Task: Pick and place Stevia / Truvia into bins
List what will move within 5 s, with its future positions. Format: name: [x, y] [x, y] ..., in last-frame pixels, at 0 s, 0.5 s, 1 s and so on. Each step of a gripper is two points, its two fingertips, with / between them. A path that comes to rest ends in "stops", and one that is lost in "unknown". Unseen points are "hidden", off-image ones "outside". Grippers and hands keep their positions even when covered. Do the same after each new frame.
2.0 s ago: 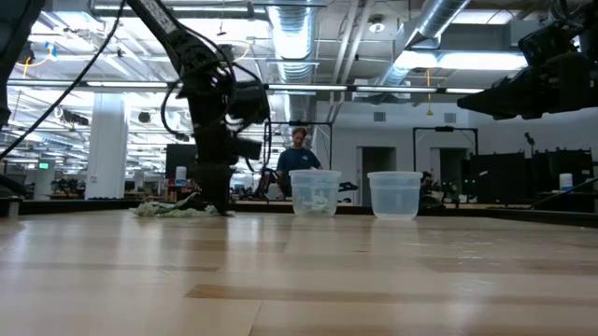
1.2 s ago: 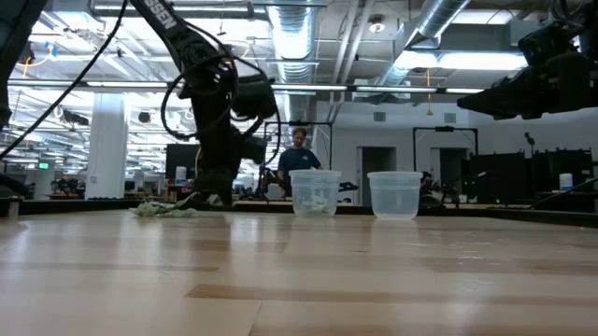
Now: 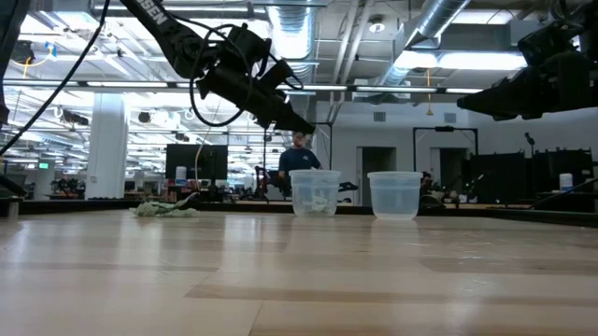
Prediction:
pale green sweetener packet: [308, 135] [315, 193] [316, 204] stops
pale green sweetener packet: [185, 213] [185, 213] [185, 213] [185, 213] [185, 213] [186, 213] [200, 209] [251, 166] [317, 85] [326, 53] [328, 49]
robot's left gripper: [314, 129]/[314, 130] [300, 124]/[303, 126] [193, 126]/[195, 127] [193, 177]/[194, 178] [181, 211]/[179, 214] [178, 211]/[176, 215] [176, 219]/[176, 219] [242, 184]/[242, 184] [318, 86]/[318, 86] [325, 63]/[325, 63] [326, 59]/[326, 59]
robot's right gripper: [463, 104]/[457, 107] [463, 105]/[457, 107] [461, 96]/[456, 98] [461, 93]/[456, 96] [461, 93]/[456, 96] [461, 96]/[456, 98] [461, 95]/[456, 98] [462, 68]/[457, 73] [459, 54]/[455, 60] [437, 48]/[434, 57] [382, 29]/[377, 41]

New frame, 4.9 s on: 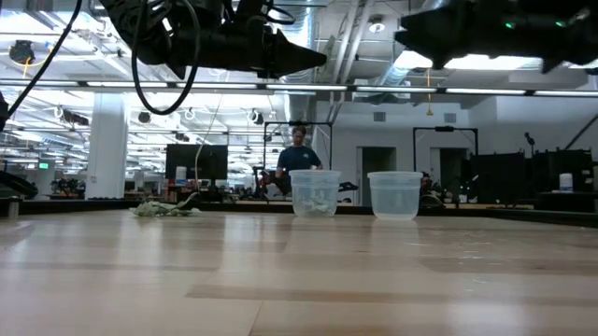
pale green sweetener packet: [328, 49] [327, 53] [327, 55] [330, 60] [343, 82] [356, 103] [370, 134] [385, 172] [399, 209] stops
robot's left gripper: [326, 59]/[326, 59] [325, 63]/[325, 63] [325, 65]/[325, 65] [325, 65]/[325, 65] [325, 63]/[325, 62] [320, 86]/[321, 85] [302, 121]/[304, 122] [302, 122]/[303, 123] [300, 126]/[301, 127] [261, 139]/[265, 142] [225, 182]/[227, 185]
robot's right gripper: [395, 26]/[389, 38] [340, 42]/[337, 52] [320, 53]/[319, 61] [319, 59]/[319, 59] [327, 50]/[327, 50] [352, 86]/[352, 86] [368, 131]/[368, 131] [376, 141]/[378, 141] [375, 143]/[381, 141] [362, 131]/[367, 129] [358, 132]/[362, 130]

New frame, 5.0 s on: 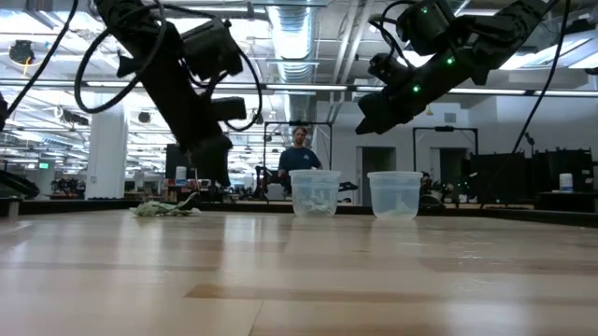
pale green sweetener packet: [182, 212] [182, 212] [182, 212] [182, 212] [183, 212] [186, 211] [195, 206] [194, 207] [195, 210] [196, 209] [199, 205]
pale green sweetener packet: [186, 213] [186, 213] [186, 213] [186, 213] [189, 213] [193, 211] [203, 205] [203, 207] [203, 213] stops
robot's left gripper: [225, 182]/[227, 185] [221, 136]/[224, 136] [192, 171]/[194, 172] [182, 184]/[185, 186] [177, 207]/[181, 211] [183, 212]/[184, 212] [198, 201]/[198, 202] [196, 201]/[198, 203] [192, 204]/[192, 204] [196, 202]/[197, 202] [184, 209]/[187, 211]

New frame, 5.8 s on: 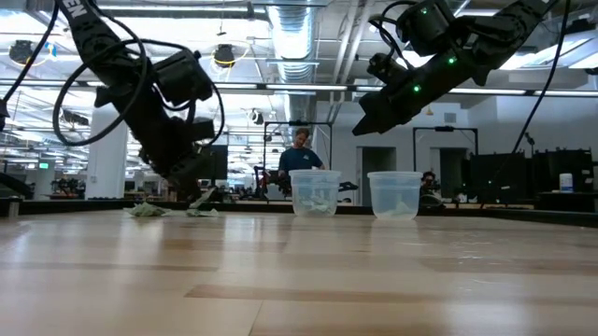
pale green sweetener packet: [203, 198] [231, 156] [280, 102] [300, 88] [309, 72] [313, 70] [316, 69] [318, 70] [321, 81] [337, 111] [360, 149]
robot's left gripper: [199, 197]/[199, 197] [229, 155]/[229, 155] [272, 105]/[272, 105] [289, 88]/[289, 88] [297, 73]/[297, 73] [303, 68]/[303, 68] [303, 69]/[303, 69] [304, 66]/[304, 66] [302, 67]/[303, 69] [270, 97]/[274, 106] [265, 108]/[270, 116]
robot's right gripper: [355, 133]/[359, 131] [354, 132]/[358, 130] [330, 104]/[331, 105] [327, 91]/[325, 90] [328, 88]/[323, 85] [327, 76]/[322, 72] [324, 69]/[322, 68] [323, 71]/[323, 71] [323, 75]/[323, 75] [351, 116]/[351, 116] [385, 141]/[386, 141]

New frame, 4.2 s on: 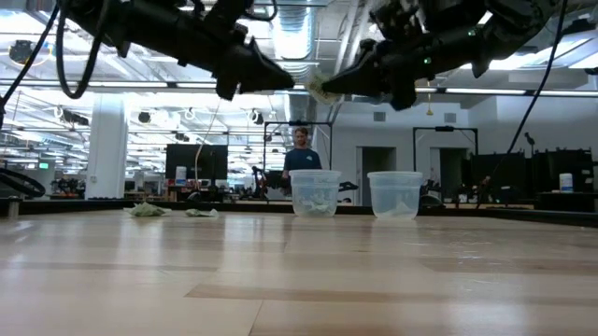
pale green sweetener packet: [323, 89] [346, 126] [369, 164] [392, 202] stops
pale green sweetener packet: [203, 213] [203, 213] [203, 213] [203, 213] [203, 213] [203, 213] [203, 213] [203, 213] [223, 185] [258, 140] [292, 94]
robot's left gripper: [292, 78]/[294, 84] [267, 103]/[271, 111] [265, 108]/[270, 115] [268, 109]/[272, 115] [242, 147]/[244, 155] [203, 182]/[208, 187] [187, 199]/[193, 203] [192, 218]/[198, 223] [198, 223]/[200, 225] [248, 187]/[248, 187] [301, 87]/[301, 87]
robot's right gripper: [326, 91]/[326, 91] [365, 130]/[365, 130] [387, 147]/[387, 147] [391, 153]/[395, 150] [364, 138]/[373, 133] [356, 130]/[364, 125] [355, 130]/[362, 125] [354, 129]/[362, 125] [353, 129]/[361, 125] [350, 129]/[356, 125] [336, 117]/[339, 117]

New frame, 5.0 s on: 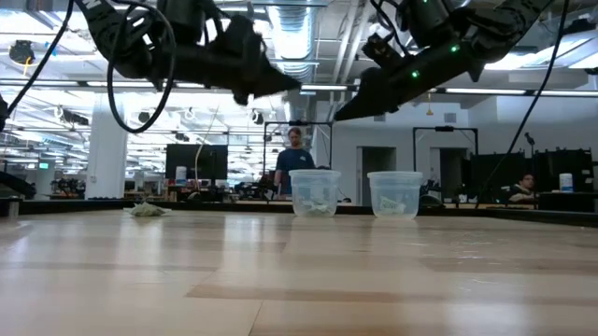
pale green sweetener packet: [292, 94] [298, 52] [305, 30] [307, 29] [309, 27] [311, 26] [319, 57] [345, 115] [377, 145] [383, 151] [383, 151]
robot's left gripper: [301, 87]/[301, 87] [306, 42]/[306, 42] [311, 20]/[311, 20] [317, 12]/[317, 12] [318, 13]/[318, 13] [317, 10]/[317, 9] [320, 35]/[321, 26] [307, 89]/[313, 85] [285, 122]/[292, 122] stops
robot's right gripper: [336, 117]/[339, 117] [321, 75]/[322, 80] [315, 46]/[315, 54] [311, 23]/[310, 31] [310, 28]/[310, 30] [310, 29]/[310, 29] [315, 59]/[315, 59] [346, 121]/[347, 121] [380, 149]/[380, 149] stops

